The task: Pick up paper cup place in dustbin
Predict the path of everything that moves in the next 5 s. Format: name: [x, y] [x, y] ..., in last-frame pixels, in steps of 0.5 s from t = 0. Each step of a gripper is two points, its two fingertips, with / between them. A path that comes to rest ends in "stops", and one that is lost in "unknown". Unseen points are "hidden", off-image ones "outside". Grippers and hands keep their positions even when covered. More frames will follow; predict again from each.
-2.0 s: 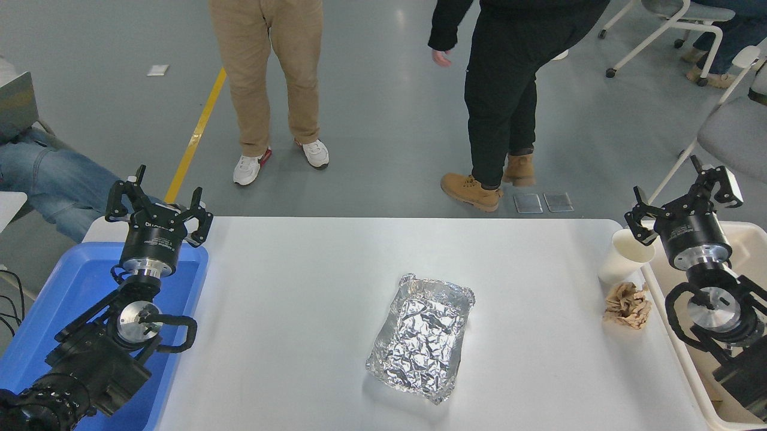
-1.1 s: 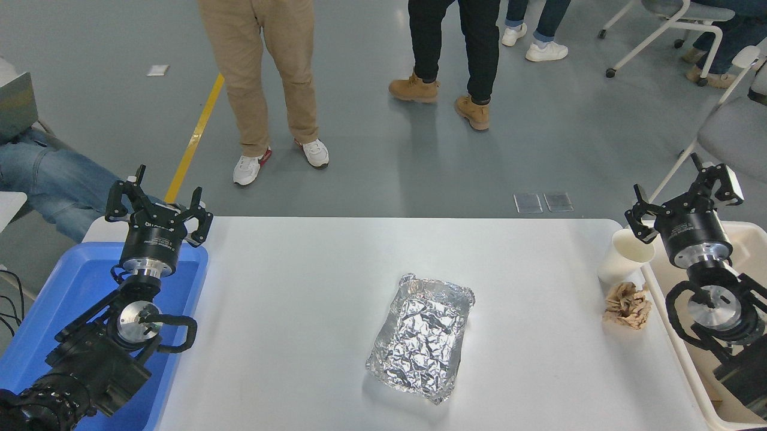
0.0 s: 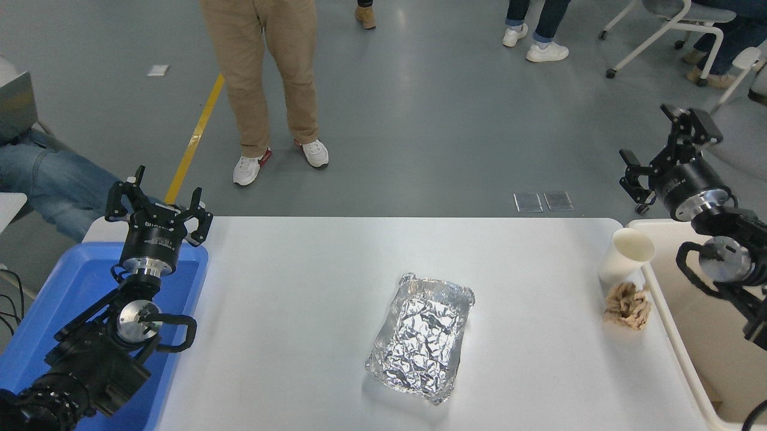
robot's right gripper: [668, 111]/[628, 152] [602, 121]/[606, 167] [608, 115]/[639, 153] [582, 150]/[628, 178] [550, 174]/[603, 201] [574, 196]/[631, 219] [625, 205]/[682, 223] [653, 216]/[703, 240] [655, 236]/[694, 263] [646, 247]/[676, 269] [641, 257]/[659, 271]

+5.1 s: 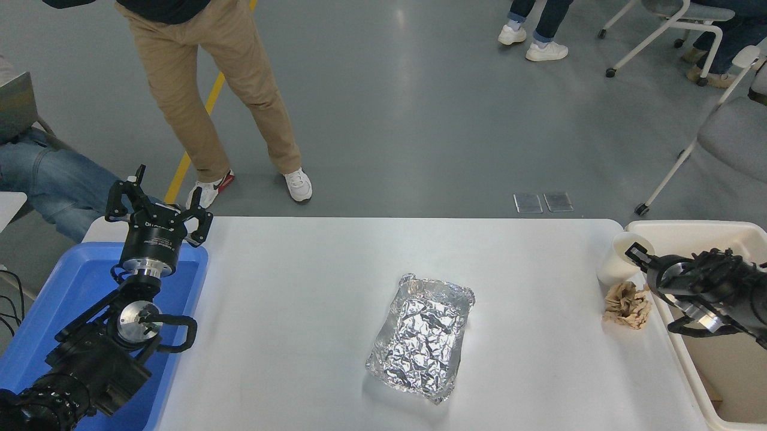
white paper cup: [624, 259] [615, 261] [623, 226] [662, 136] [702, 94] [739, 122] hidden [756, 289] hidden hidden hidden
robot's right gripper: [644, 262]/[654, 269] [636, 266]/[636, 266] [647, 225]/[647, 225] [702, 122]/[702, 122] [734, 92]/[734, 92] outside outside outside outside [657, 173]/[683, 212] [565, 144]/[604, 173]

